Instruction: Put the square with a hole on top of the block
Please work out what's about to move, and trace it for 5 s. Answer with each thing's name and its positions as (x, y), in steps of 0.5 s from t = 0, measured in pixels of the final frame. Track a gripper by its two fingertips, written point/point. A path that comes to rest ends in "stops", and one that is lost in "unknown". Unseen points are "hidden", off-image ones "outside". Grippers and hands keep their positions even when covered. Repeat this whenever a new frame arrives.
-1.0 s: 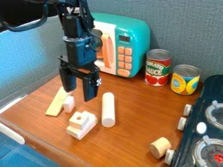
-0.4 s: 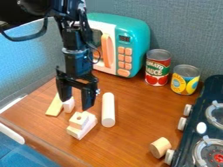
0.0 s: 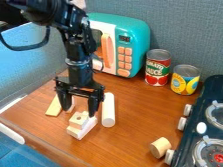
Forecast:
wooden square block with a hole: (79, 121) (79, 121) (79, 121) (78, 121) (76, 111) (73, 90) (70, 93) (67, 93) (64, 93) (62, 96) (66, 97)
black robot gripper: (67, 110)/(91, 116) (66, 114)/(91, 120) (65, 119)/(90, 124) (67, 121)/(88, 126) (67, 111)/(83, 115) (64, 91)/(80, 94) (62, 93)/(77, 97) (59, 93)/(74, 96) (56, 94)/(71, 96) (54, 96)/(69, 99) (57, 98)/(72, 100)

